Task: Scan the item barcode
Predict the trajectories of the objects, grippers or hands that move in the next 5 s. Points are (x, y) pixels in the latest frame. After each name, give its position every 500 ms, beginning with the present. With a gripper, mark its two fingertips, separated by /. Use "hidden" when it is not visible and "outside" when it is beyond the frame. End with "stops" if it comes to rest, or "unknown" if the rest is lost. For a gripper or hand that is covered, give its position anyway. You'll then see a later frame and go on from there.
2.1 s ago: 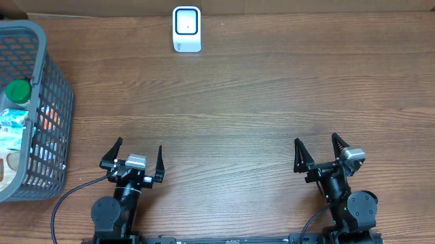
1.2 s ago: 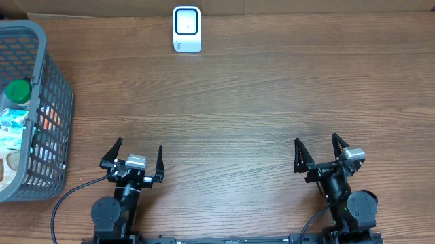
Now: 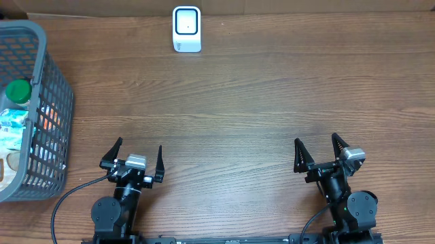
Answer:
robot's left gripper: (121, 139)/(159, 146) (121, 140)/(159, 146) (121, 140)/(159, 146) (121, 140)/(159, 146) (118, 139)/(156, 144) (117, 119)/(155, 125) (144, 99)/(176, 103) (138, 85)/(168, 79) (8, 49)/(45, 21) outside outside/(11, 73)

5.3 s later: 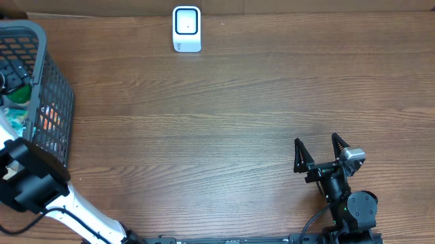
green-lidded jar: (20, 94) (20, 94) (20, 94) (19, 90) (24, 50) (110, 38) (179, 57) (204, 76) (230, 95) (240, 103) (240, 103)
robot's left gripper: outside/(28, 80) (10, 100)/(42, 85) (14, 96)/(34, 87) (13, 96)/(32, 85) outside (92, 27)/(117, 22) (197, 66)/(216, 73) (233, 97)/(247, 106) (232, 91)/(253, 103) (229, 80)/(256, 94) (72, 34)/(118, 24)

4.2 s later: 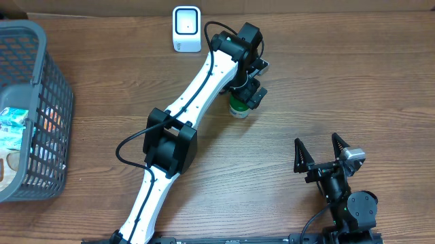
orange tissue pack: (48, 119) (48, 119) (48, 119) (48, 119) (48, 119) (48, 119) (46, 119) (29, 97) (60, 54) (187, 85) (210, 111)
robot's left gripper: (232, 90)/(257, 105) (202, 45)/(235, 56) (2, 62)/(42, 35) outside/(10, 71) (24, 117)/(41, 101) (34, 121)/(50, 108) (49, 117)/(50, 117) (16, 90)/(17, 90) (63, 46)/(63, 46) (195, 84)/(195, 84) (201, 106)/(215, 104)

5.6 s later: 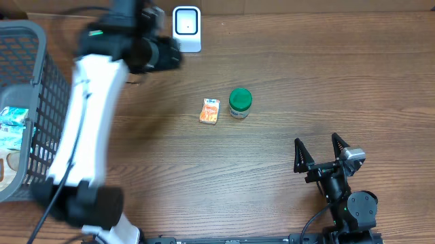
small teal tissue pack: (14, 117) (14, 117) (14, 117) hidden hidden hidden (136, 77) (164, 97) (185, 117) stops
robot's left gripper: (155, 62)/(178, 57) outside/(11, 66) outside/(16, 103) (13, 122)/(28, 107) (20, 117)/(22, 116) (17, 93)/(18, 91) (88, 55)/(90, 54) (173, 97)/(174, 97) (172, 107)/(194, 112) (127, 54)/(154, 52) outside/(11, 71)

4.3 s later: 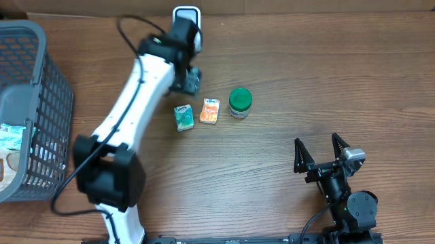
teal wipes pouch: (12, 137) (12, 137) (12, 137) hidden hidden hidden (20, 91) (80, 62) (158, 96) hidden (162, 125)
robot's left gripper: (164, 80)/(189, 84) (34, 64)/(59, 50) outside (7, 141)/(26, 120) (17, 148)/(37, 129) (23, 140)/(26, 138) (2, 86)/(5, 83) (108, 57)/(112, 56) (168, 110)/(171, 110) (168, 122)/(171, 122) (161, 116)/(181, 121)

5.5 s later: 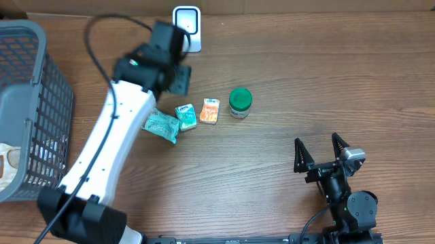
beige and brown snack bag: (17, 164) (17, 164) (17, 164) (17, 164) (17, 164) (17, 164) (15, 161) (9, 103) (78, 83) (166, 74) (253, 64)
robot's left gripper: (156, 77)/(180, 81) (54, 31)/(100, 16) outside (6, 155)/(22, 126) (25, 171)/(43, 147) (27, 168)/(35, 158) (27, 167)/(35, 159) outside outside (142, 51)/(142, 51) (254, 63)/(254, 63)

